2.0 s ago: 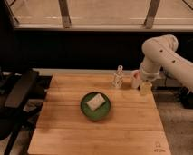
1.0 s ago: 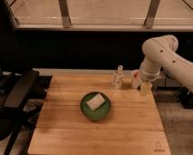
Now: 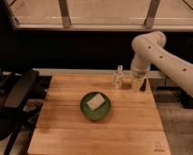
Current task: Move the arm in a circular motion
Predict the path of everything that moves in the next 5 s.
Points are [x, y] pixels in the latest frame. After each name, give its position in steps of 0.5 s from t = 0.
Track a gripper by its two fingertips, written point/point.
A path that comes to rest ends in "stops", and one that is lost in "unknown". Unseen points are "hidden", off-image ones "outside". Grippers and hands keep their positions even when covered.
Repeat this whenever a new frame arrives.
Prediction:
robot's right gripper: [134, 92]/[130, 77] [124, 87]/[119, 73] [122, 93]/[116, 78] [125, 100]/[120, 84] [127, 97]/[122, 82] [133, 95]/[127, 80] [122, 90]/[117, 76] [122, 94]/[116, 79] [125, 99]/[118, 84] [128, 97]/[122, 82] [131, 94]/[125, 80]

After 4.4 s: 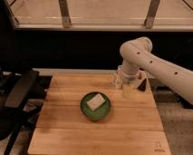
robot's right gripper: [125, 98]/[119, 83] [133, 96]/[126, 81] [122, 90]/[116, 76] [121, 93]/[115, 79] [124, 99]/[117, 84] [127, 98]/[120, 83] [132, 95]/[126, 81] [122, 90]/[116, 76] [120, 92]/[114, 78] [124, 101]/[116, 86] [131, 99]/[123, 84]

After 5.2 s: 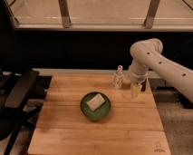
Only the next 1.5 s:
robot's right gripper: [133, 98]/[126, 83] [126, 91]/[119, 77] [121, 89]/[114, 76] [122, 96]/[114, 82]

